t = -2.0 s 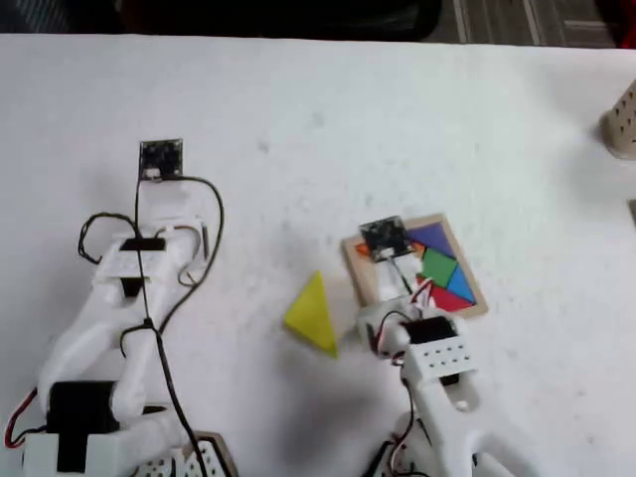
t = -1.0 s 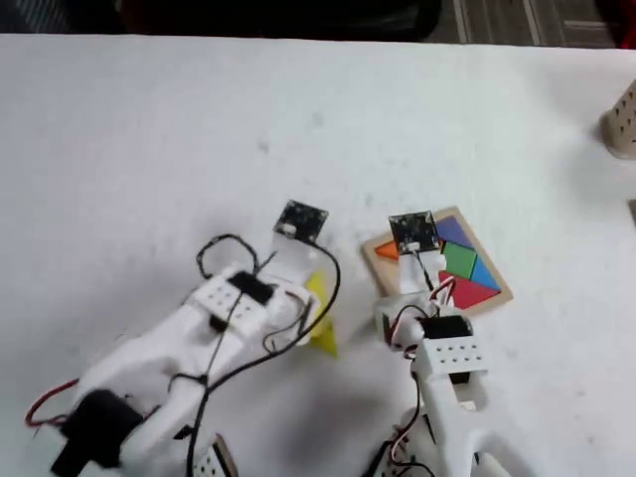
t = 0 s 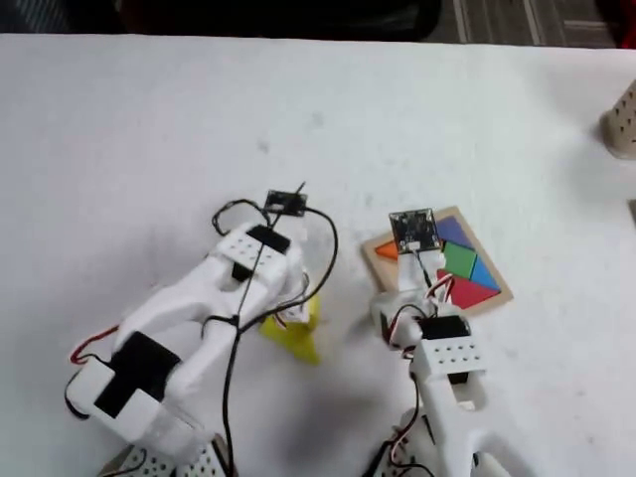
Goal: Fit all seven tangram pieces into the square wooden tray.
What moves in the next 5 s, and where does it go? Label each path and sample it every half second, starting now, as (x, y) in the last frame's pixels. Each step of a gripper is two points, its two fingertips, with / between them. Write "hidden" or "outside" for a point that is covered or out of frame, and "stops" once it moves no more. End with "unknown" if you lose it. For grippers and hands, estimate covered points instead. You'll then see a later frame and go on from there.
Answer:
yellow triangle piece: (292, 324) (268, 321) (268, 321) (268, 321) (275, 311) (287, 302) (292, 298) (292, 298) (292, 298) (292, 294) (291, 289)
left gripper: (293, 321)/(311, 327) (262, 315)/(280, 319) (248, 317)/(272, 322) (248, 313)/(263, 318) (262, 305)/(276, 310) (267, 296)/(281, 301) (270, 292)/(285, 301) (272, 291)/(288, 308) (272, 293)/(301, 310) stops
right gripper: (407, 297)/(420, 295) (406, 297)/(419, 295) (406, 297)/(419, 295) (406, 297)/(419, 295) (406, 297)/(419, 295) (406, 297)/(419, 295) (416, 297)/(429, 296) (431, 298)/(444, 298) (459, 320)/(472, 322) (464, 327)/(477, 329) (464, 327)/(477, 329)

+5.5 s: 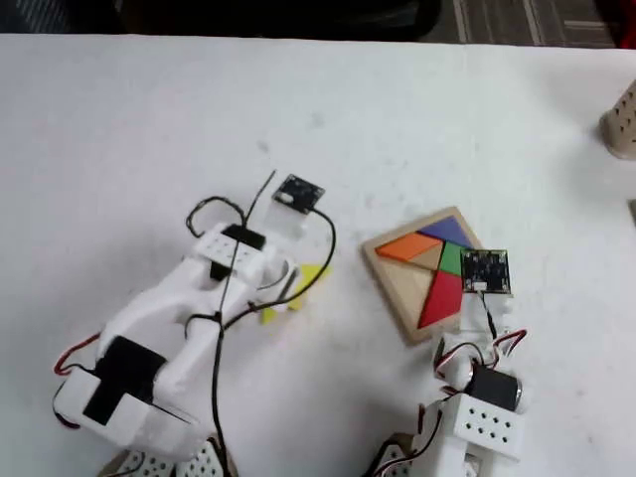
yellow triangle piece: (290, 284) (292, 282) (295, 281) (295, 279) (294, 277) (294, 273) (292, 262) (290, 250) (315, 245) (379, 247) (399, 260)
left gripper: (275, 289)/(297, 309) (279, 283)/(319, 314) (283, 275)/(300, 301) (285, 275)/(301, 299) (287, 274)/(302, 297) (288, 271)/(303, 292) (284, 260)/(304, 277) (281, 248)/(305, 262) (305, 242)/(330, 256) (371, 243)/(390, 262) (394, 253)/(410, 276)
right gripper: (463, 328)/(476, 330) (460, 329)/(473, 330) (459, 329)/(472, 330) (459, 329)/(472, 330) (459, 329)/(472, 330) (459, 329)/(472, 330) (459, 329)/(472, 330) (459, 329)/(472, 330) (474, 334)/(487, 336) (513, 348)/(525, 353) (517, 351)/(529, 357)

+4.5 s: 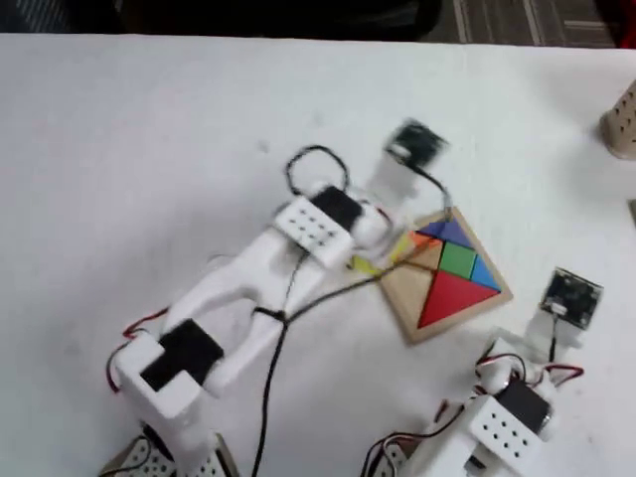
yellow triangle piece: (379, 247) (399, 260) (358, 250) (352, 250) (346, 250) (342, 249) (341, 244) (341, 238) (338, 230) (330, 219) (325, 212)
left gripper: (371, 243)/(390, 262) (394, 253)/(410, 276) (352, 244)/(368, 263) (338, 252)/(355, 269) (323, 259)/(342, 275) (313, 263)/(333, 278) (318, 256)/(340, 271) (324, 249)/(346, 264) (323, 240)/(346, 255) (314, 228)/(337, 243) (308, 218)/(325, 234)
right gripper: (513, 348)/(525, 353) (517, 351)/(529, 357) (517, 351)/(529, 357) (515, 348)/(527, 354) (512, 346)/(524, 351) (510, 344)/(522, 349) (506, 343)/(518, 348) (501, 342)/(513, 346) (499, 342)/(511, 346) outside outside

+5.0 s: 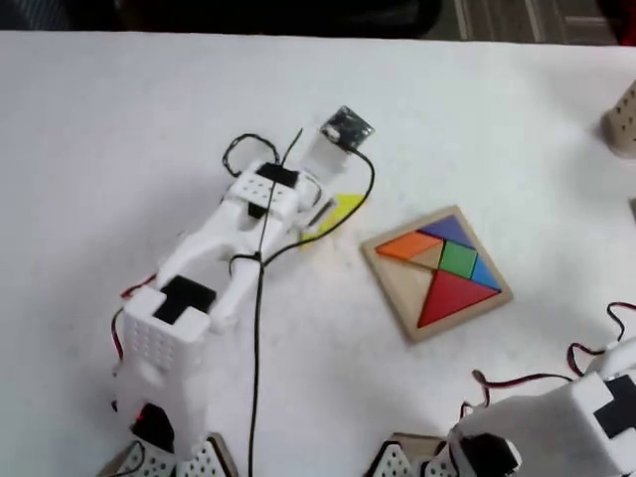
yellow triangle piece: (325, 212) (323, 209) (322, 207) (320, 202) (320, 203) (323, 209) (303, 235) (291, 242) stops
left gripper: (308, 218)/(325, 234) (312, 211)/(328, 231) (313, 207)/(326, 230) (311, 200)/(325, 216) (312, 201)/(327, 214) (316, 208)/(332, 219) (296, 231)/(311, 242) (282, 236)/(295, 255) (275, 239)/(287, 264) stops

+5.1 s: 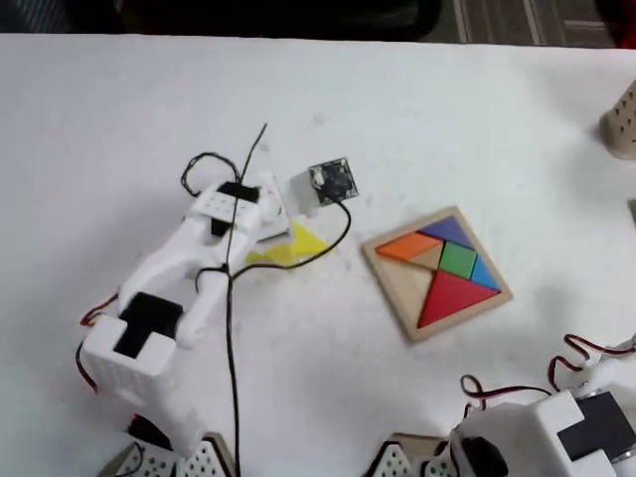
yellow triangle piece: (287, 242) (292, 242) (292, 242) (288, 242) (286, 235) (286, 225) (286, 224) (285, 224) (285, 221) (287, 218) (275, 231)
left gripper: (277, 238)/(286, 264) (284, 237)/(291, 264) (284, 237)/(293, 262) (281, 237)/(294, 262) (279, 232)/(295, 257) (277, 224)/(295, 248) (275, 222)/(291, 247) (273, 219)/(288, 245) (276, 218)/(289, 244) (279, 214)/(290, 237) (269, 224)/(281, 242)

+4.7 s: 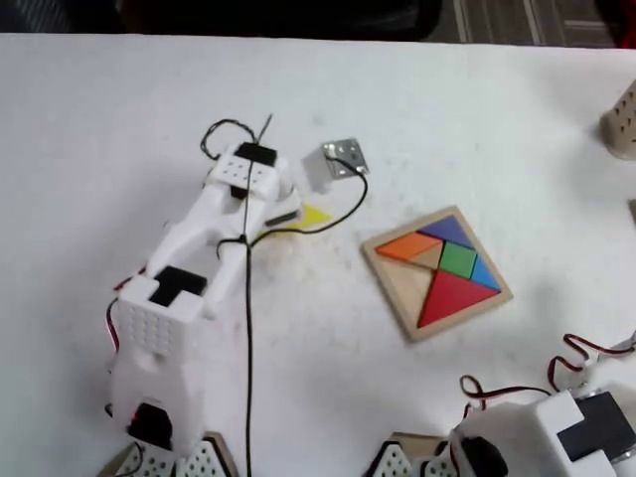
yellow triangle piece: (289, 216) (265, 241) (247, 269) (247, 269) (249, 273) (249, 277) (247, 283) (245, 287) stops
left gripper: (280, 212)/(289, 231) (261, 232)/(276, 250) (241, 265)/(262, 283) (237, 260)/(262, 270) (241, 266)/(271, 284) (242, 271)/(276, 291) (239, 278)/(278, 292) (237, 283)/(276, 293) (237, 282)/(264, 292) (239, 285)/(269, 296) (240, 287)/(269, 297)

